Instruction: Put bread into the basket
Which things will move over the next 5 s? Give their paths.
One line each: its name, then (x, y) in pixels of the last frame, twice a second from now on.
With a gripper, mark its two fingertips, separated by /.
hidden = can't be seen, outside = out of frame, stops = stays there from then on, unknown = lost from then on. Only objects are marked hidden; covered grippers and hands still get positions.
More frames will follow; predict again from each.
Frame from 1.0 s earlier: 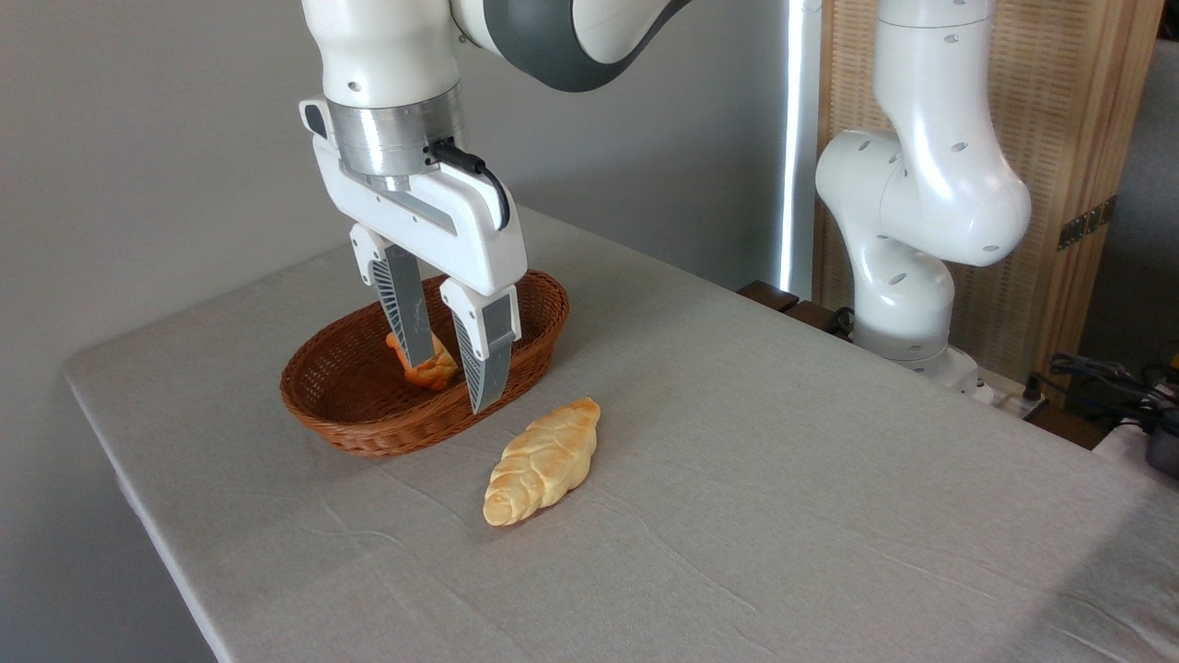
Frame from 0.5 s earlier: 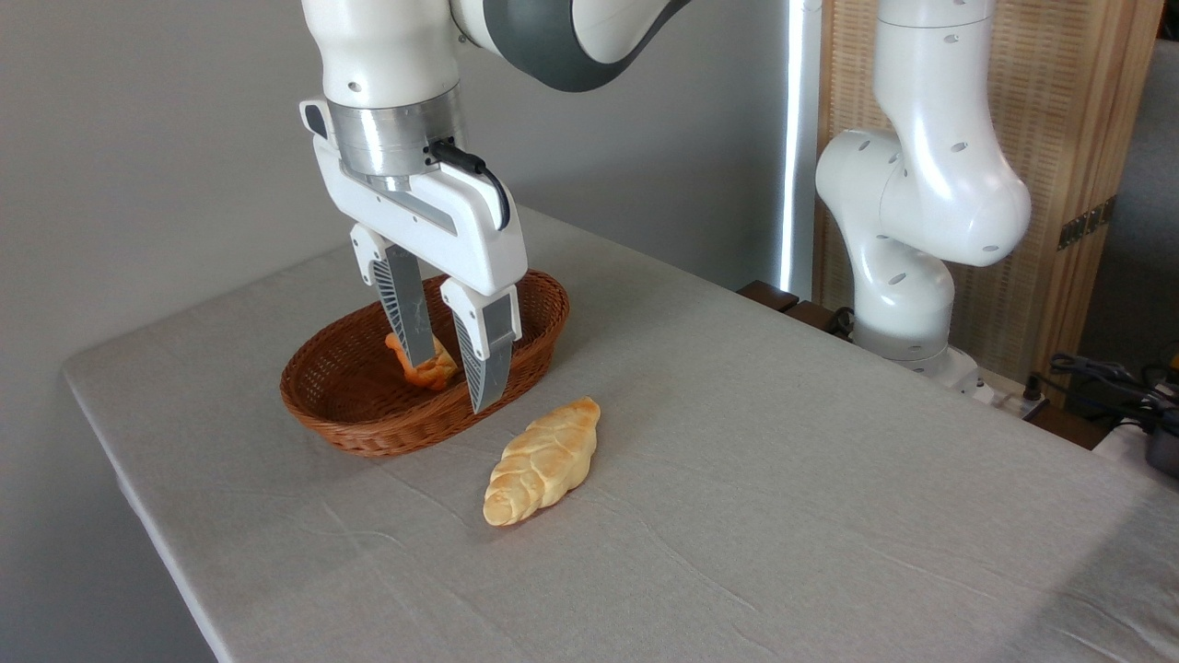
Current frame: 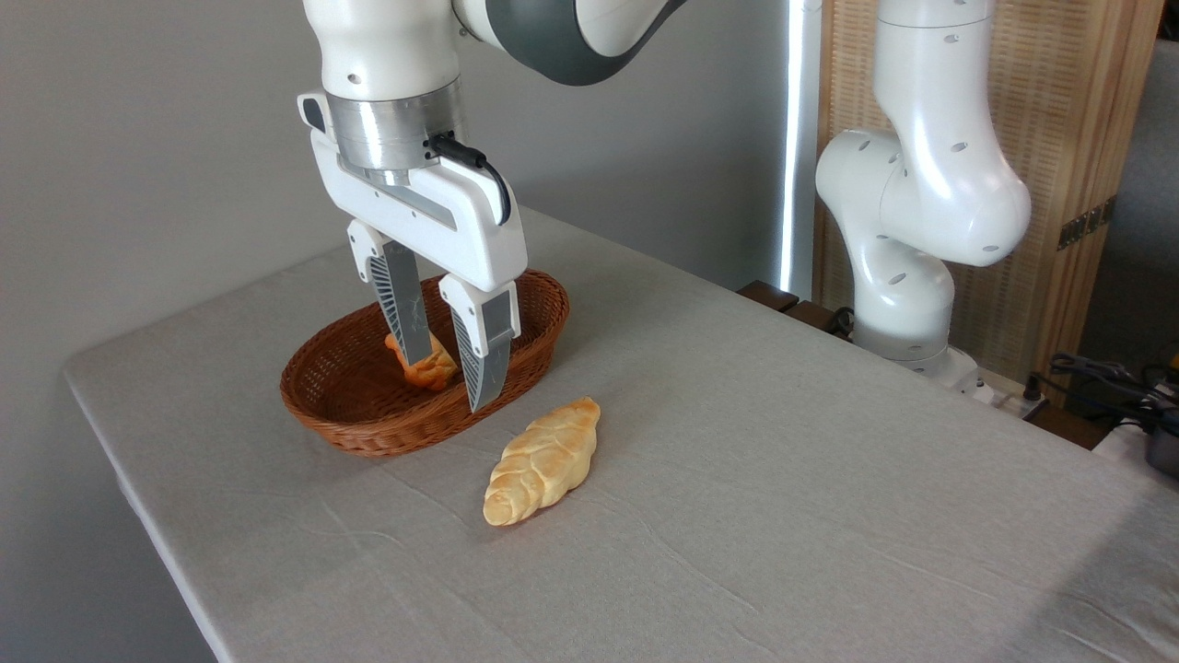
small golden bread roll: (422, 357) (422, 357) (417, 359) (409, 363) (383, 374) stops
robot gripper: (415, 363)/(475, 411) (415, 363)/(475, 412) (415, 363)/(475, 413) (415, 363)/(475, 413) (426, 366)/(487, 413) (475, 400)/(539, 443) (494, 441)/(565, 477) (486, 464)/(560, 497) (475, 459)/(549, 490) (479, 462)/(549, 492) (487, 459)/(550, 496)

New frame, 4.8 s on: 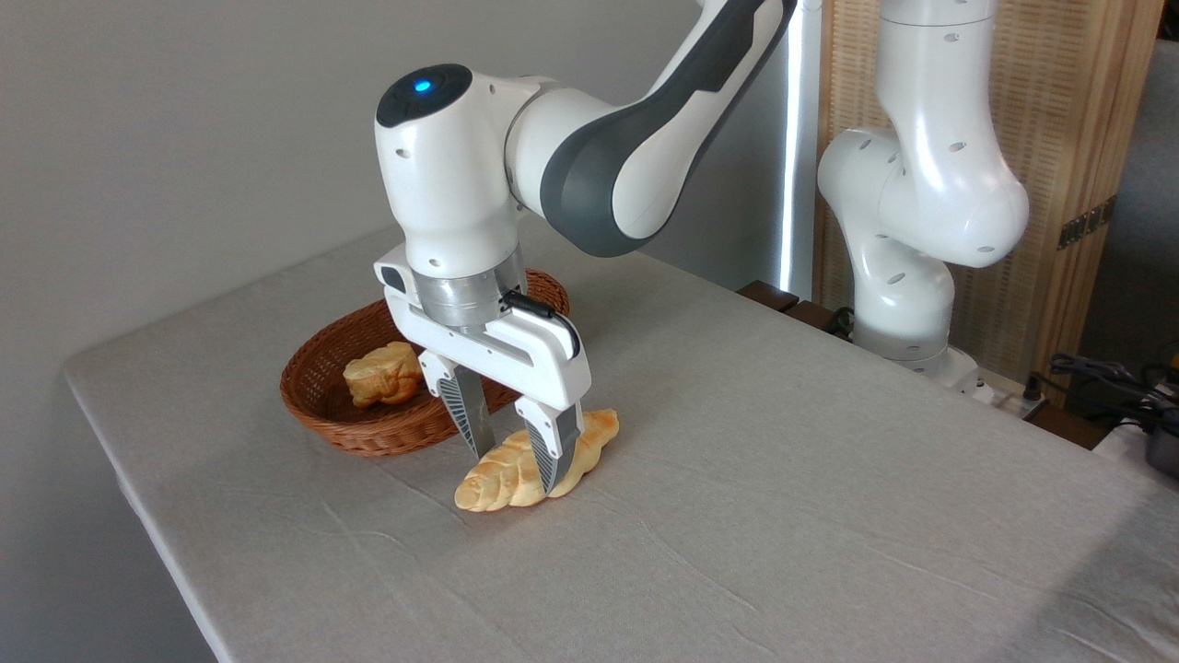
long braided bread loaf: (536, 462) (538, 462) (537, 462) (536, 462) (536, 462) (536, 462) (529, 434) (461, 352) (441, 308) (456, 337) (459, 346)
robot gripper: (483, 462)/(549, 495) (494, 455)/(551, 497) (502, 452)/(553, 495) (511, 449)/(555, 493) (514, 449)/(555, 490) (517, 454)/(552, 485) (513, 425)/(545, 455) (446, 341)/(477, 369) (425, 297)/(455, 323) (427, 307)/(462, 339) (416, 305)/(454, 340)

